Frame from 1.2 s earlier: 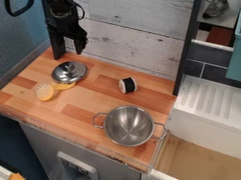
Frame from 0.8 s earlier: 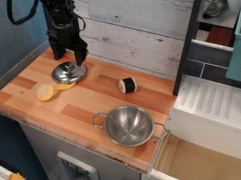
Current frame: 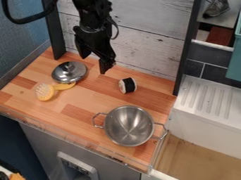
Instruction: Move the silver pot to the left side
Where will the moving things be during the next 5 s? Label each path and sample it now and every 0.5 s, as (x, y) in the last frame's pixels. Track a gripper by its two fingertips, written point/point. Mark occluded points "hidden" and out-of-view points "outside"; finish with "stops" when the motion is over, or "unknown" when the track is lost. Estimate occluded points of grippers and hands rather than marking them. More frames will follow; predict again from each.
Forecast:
silver pot: (129, 126) (129, 126) (129, 126) (129, 126) (128, 125) (126, 122) (122, 117) (124, 118) (110, 105) (83, 99) (64, 97)
black robot gripper: (83, 59)/(102, 74) (106, 80)/(123, 103) (118, 104)/(133, 131) (123, 121)/(137, 148) (125, 130)/(137, 155) (125, 131)/(134, 148) (128, 133)/(131, 141) (129, 131)/(133, 137) (117, 116)/(120, 123) (90, 109)/(94, 115) (72, 103)/(78, 111)

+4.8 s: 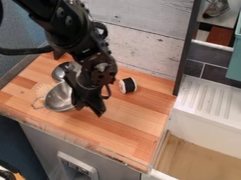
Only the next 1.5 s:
silver pot: (66, 96) (62, 98) (57, 101) (53, 103)
black robot gripper: (75, 104)/(78, 110) (69, 102)/(78, 112) (63, 100)/(78, 113) (57, 97)/(77, 114)

